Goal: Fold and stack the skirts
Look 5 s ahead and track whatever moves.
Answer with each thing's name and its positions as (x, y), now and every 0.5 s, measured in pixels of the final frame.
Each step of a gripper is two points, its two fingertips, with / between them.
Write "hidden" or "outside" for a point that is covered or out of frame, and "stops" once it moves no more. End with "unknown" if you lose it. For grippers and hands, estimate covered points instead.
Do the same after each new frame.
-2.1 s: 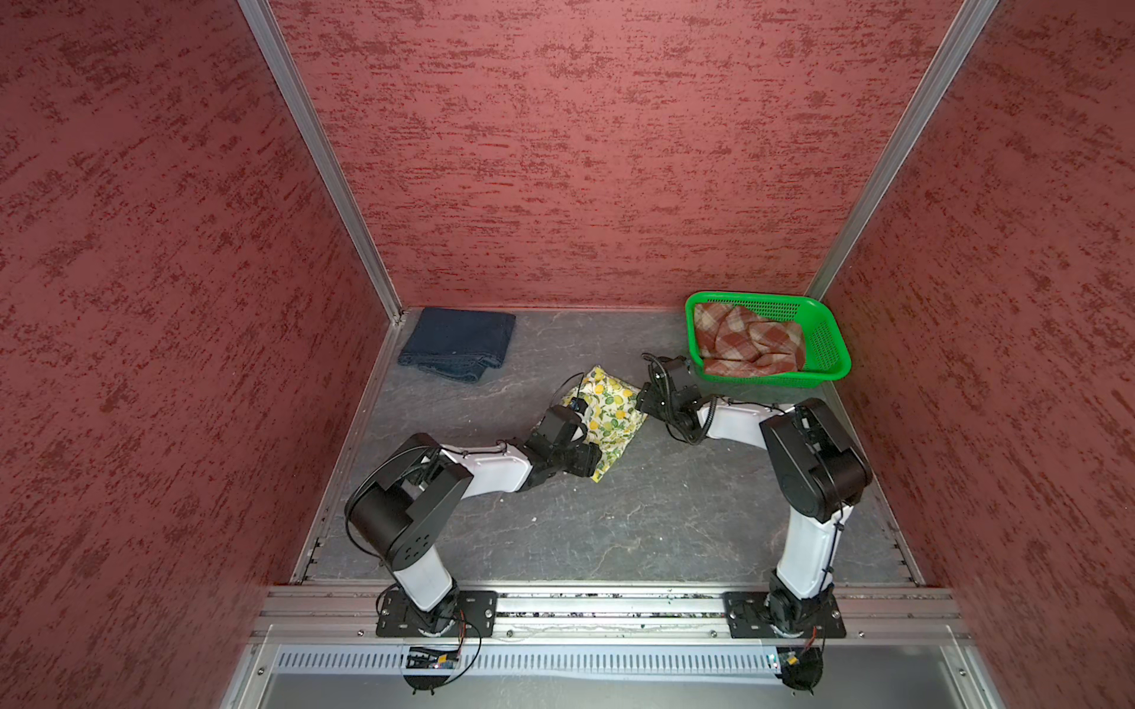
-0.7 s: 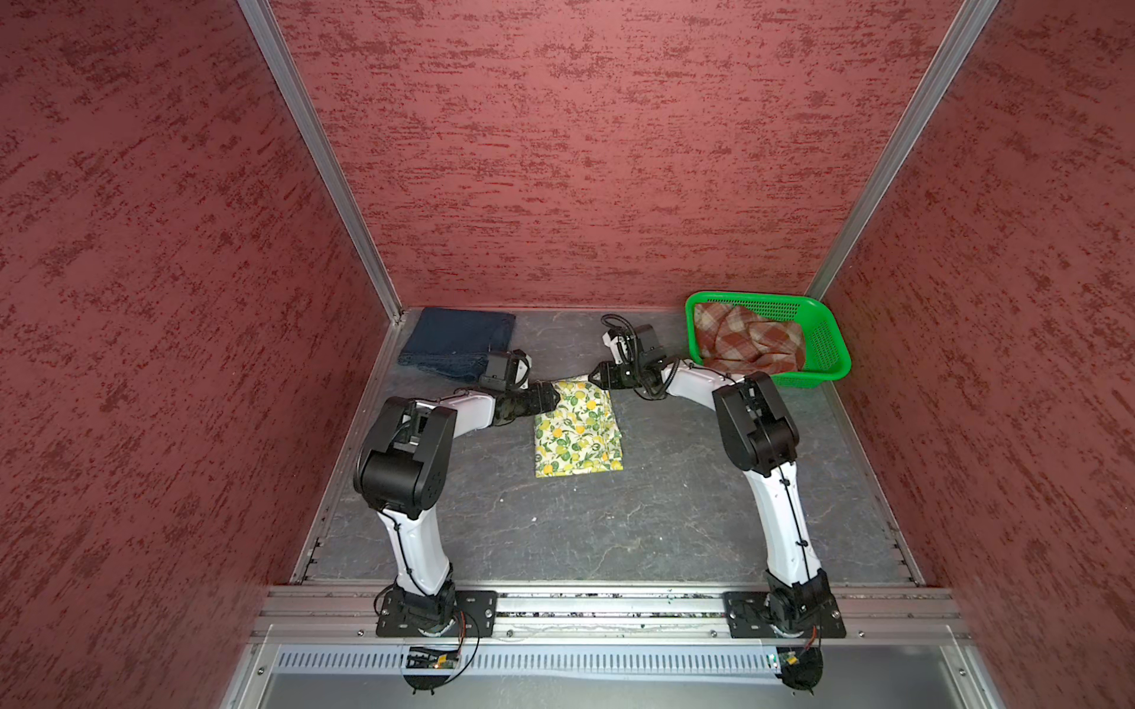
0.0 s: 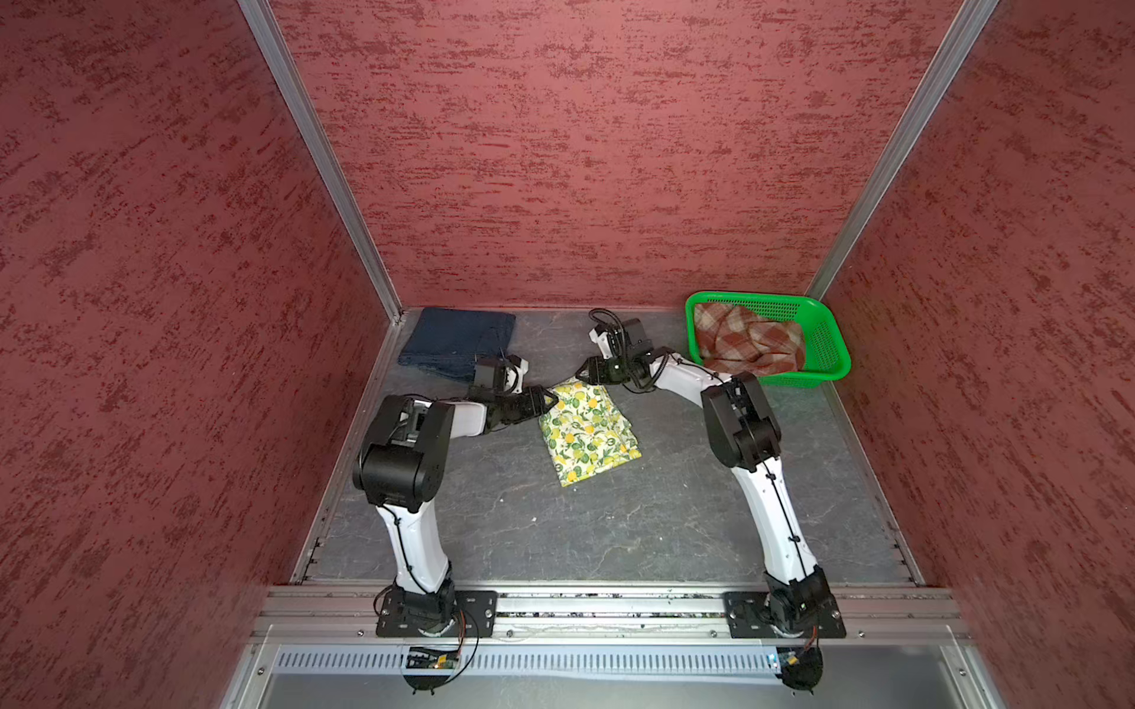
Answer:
yellow floral skirt: (587, 432) (591, 434) (584, 436) (580, 432) (567, 381) (536, 330) (498, 316) (477, 321) (467, 329) (459, 333) (454, 333)
robot's left gripper: (540, 406)/(558, 400) (542, 406)/(556, 399) (544, 402)/(554, 395) (546, 393)/(547, 393) (547, 343)/(548, 343) (516, 293)/(516, 292) (465, 283)/(466, 283) (431, 310)/(432, 309) (418, 332)/(419, 331) (389, 352)/(414, 326) (421, 316)/(457, 296)
robot's right gripper: (577, 375)/(590, 375) (574, 375)/(586, 376) (569, 376)/(581, 378) (567, 375)/(582, 377) (615, 350)/(644, 357) (623, 354)/(653, 360) (617, 357)/(648, 362) (615, 359)/(646, 363) (615, 359)/(646, 363) (621, 358)/(656, 363) (702, 309)/(737, 325)

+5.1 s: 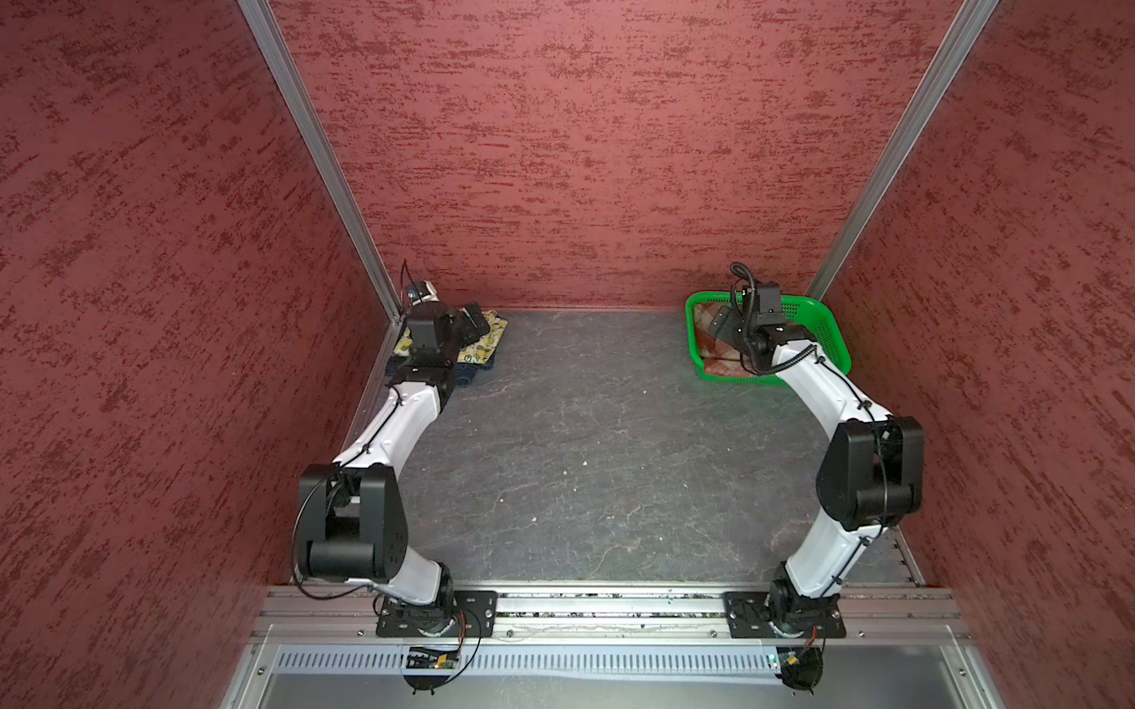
red plaid skirt: (747, 342) (747, 342) (747, 342) (747, 335) (752, 300) (628, 394) (601, 431) (594, 441) stops
robot's left gripper: (437, 323)/(475, 305) (509, 374)/(548, 369) (519, 403)/(557, 398) (519, 405)/(557, 399) (512, 414)/(551, 405) (450, 409)/(490, 391) (483, 434)/(521, 417) (558, 419)/(600, 417) (612, 433)/(646, 421) (621, 419)/(648, 405) (624, 423)/(642, 410)
robot's right gripper: (717, 322)/(751, 341) (754, 355)/(784, 379) (766, 359)/(781, 372) (785, 312)/(787, 313) (771, 211)/(773, 211) (660, 271)/(668, 272) (657, 365)/(689, 375) (666, 390)/(695, 401) (714, 389)/(738, 406) stops

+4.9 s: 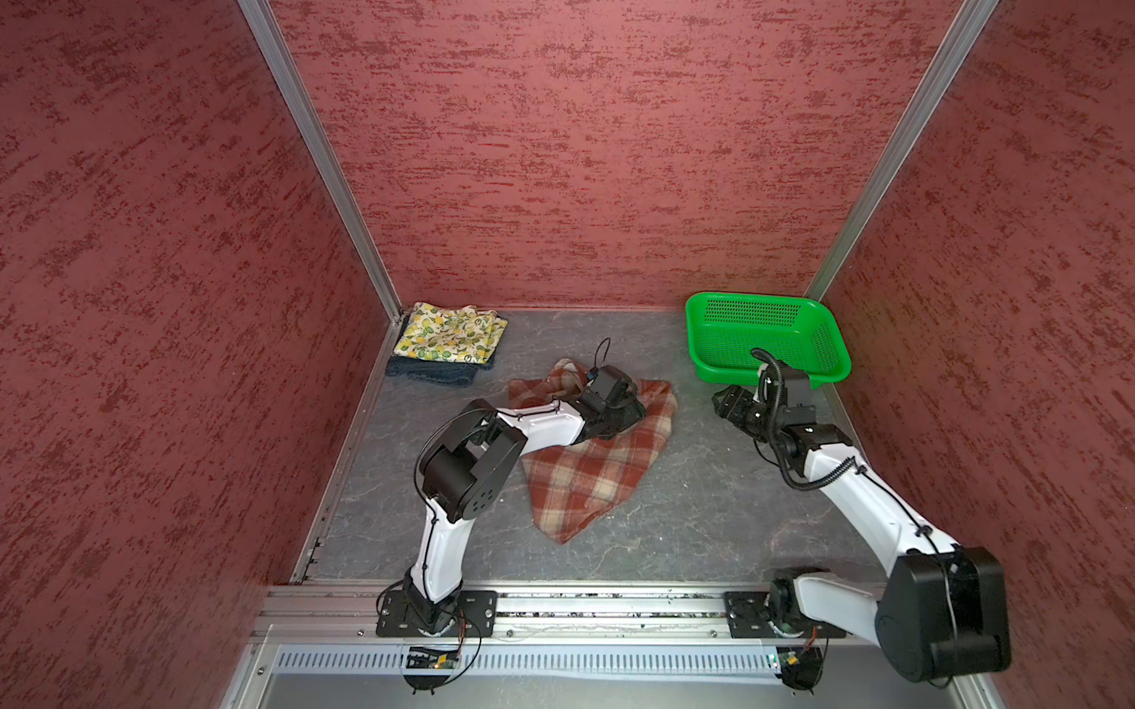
red plaid skirt: (594, 441) (594, 441) (594, 440) (583, 408) (558, 365) (564, 322) (593, 408) (586, 415) (584, 418) (573, 308) (615, 436)
robot's left gripper: (623, 421)/(644, 408) (637, 412)/(642, 406) (628, 367)/(628, 367) (608, 298)/(609, 298) (574, 217)/(574, 216) (602, 262)/(602, 262) (565, 516)/(565, 516) (557, 514)/(557, 514) (545, 492)/(546, 492) (497, 327)/(497, 327) (508, 471)/(516, 465)
robot's right gripper: (713, 397)/(737, 412) (713, 396)/(737, 411) (702, 397)/(726, 411) (684, 395)/(705, 407) (680, 384)/(701, 396) (693, 360)/(716, 371) (664, 383)/(690, 391) (594, 366)/(626, 366) (594, 363)/(596, 363) (618, 266)/(620, 266) (663, 406)/(706, 409)

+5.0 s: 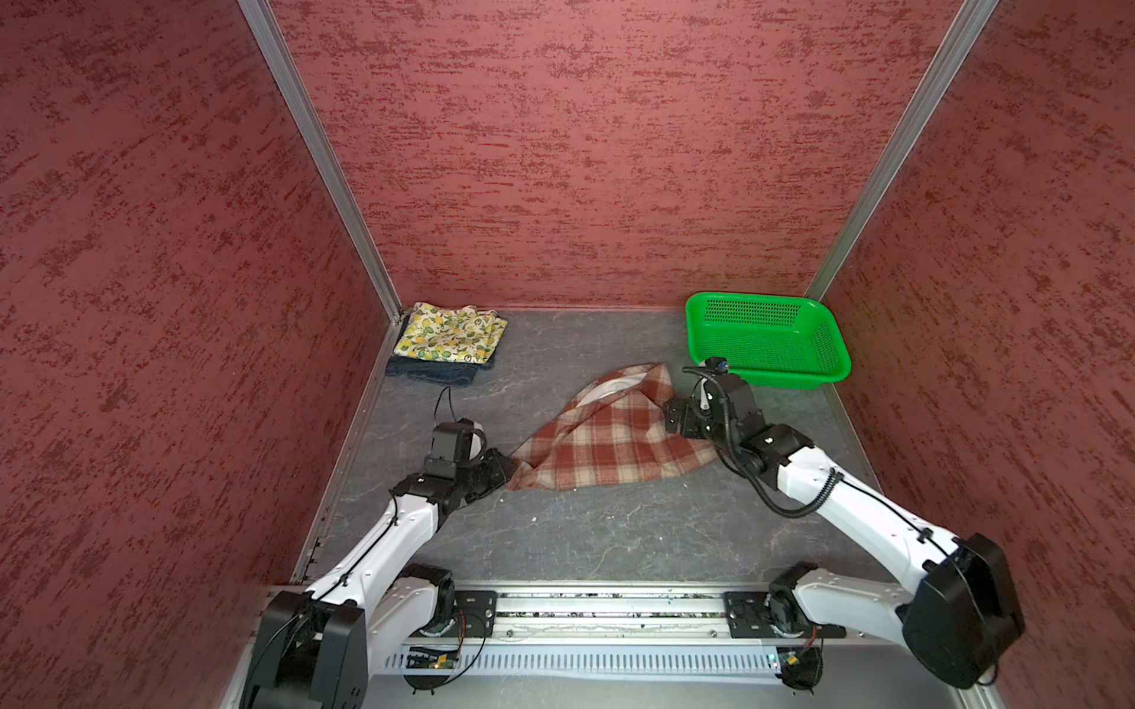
robot's left gripper: (508, 471)/(516, 465) (510, 464)/(516, 460) (514, 456)/(515, 456) (493, 418)/(493, 418) (499, 406)/(520, 394) (558, 400)/(584, 397) (601, 379)/(628, 385) (638, 383)/(658, 399) (662, 425)/(662, 426) (618, 403)/(618, 403) (603, 415)/(603, 416)
robot's right gripper: (663, 406)/(706, 409) (664, 405)/(698, 409) (688, 424)/(719, 428) (687, 372)/(689, 372) (641, 399)/(676, 400) (712, 413)/(745, 429) (728, 412)/(758, 432) (739, 415)/(769, 435) (741, 409)/(770, 428) (727, 405)/(756, 421) (711, 417)/(717, 419)

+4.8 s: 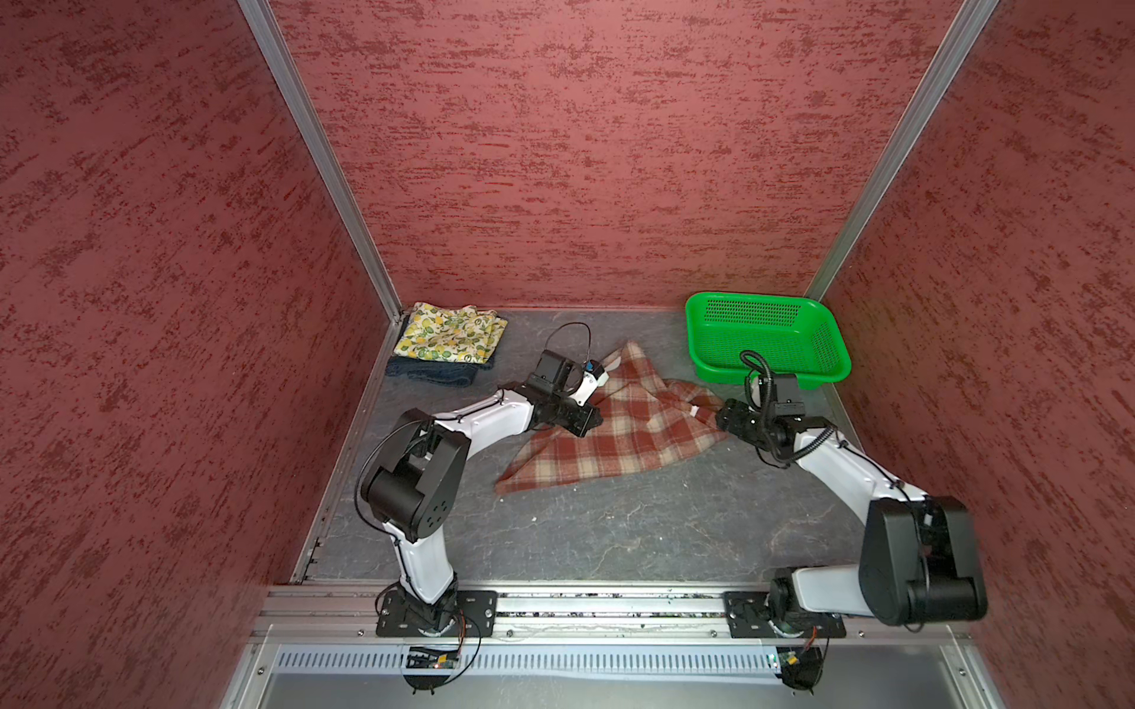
red plaid skirt: (617, 425) (610, 401) (600, 349) (600, 354) (599, 394) (600, 395) (599, 395) (599, 395) (606, 384) (615, 371) (617, 365)
robot's left gripper: (601, 421)/(602, 421) (576, 377)/(576, 377) (505, 322)/(506, 322) (502, 355)/(503, 355) (528, 393)/(551, 392) (512, 424)/(534, 417) (518, 432)/(539, 423) (520, 431)/(541, 422) (518, 430)/(540, 420) (535, 432)/(556, 427) (564, 420)/(583, 424)
robot's right gripper: (715, 416)/(743, 428) (674, 360)/(676, 361) (622, 213)/(625, 213) (622, 356)/(650, 357) (649, 384)/(688, 390) (651, 424)/(687, 427) (654, 429)/(681, 431) (653, 434)/(677, 435) (666, 400)/(668, 401) (664, 334)/(666, 334) (652, 308)/(654, 308)

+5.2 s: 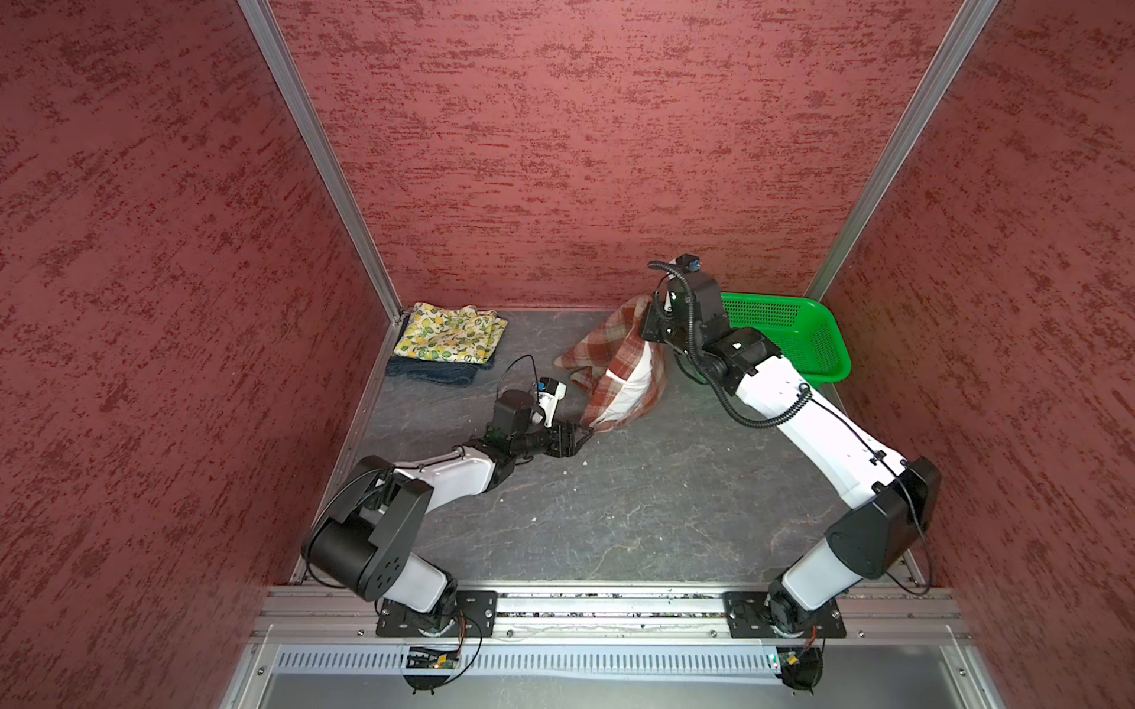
red plaid skirt: (615, 365) (615, 367) (600, 339) (591, 317) (581, 305) (593, 380) (603, 440) (603, 440) (599, 438) (594, 435) (576, 432)
robot's left gripper: (572, 427)/(592, 431) (587, 423)/(588, 423) (516, 286)/(517, 286) (494, 253)/(495, 253) (503, 280)/(504, 280) (475, 470)/(518, 460) (486, 477)/(529, 468) (487, 507)/(529, 497) (510, 502)/(516, 501) (521, 495)/(522, 495) (520, 497)/(521, 497)
robot's right gripper: (651, 309)/(653, 309) (650, 310)/(652, 310) (679, 269)/(682, 270) (683, 220)/(685, 220) (690, 256)/(692, 257) (696, 424)/(738, 434) (688, 454)/(722, 466) (693, 480)/(710, 489) (696, 461)/(698, 462) (673, 430)/(675, 431) (620, 416)/(621, 416)

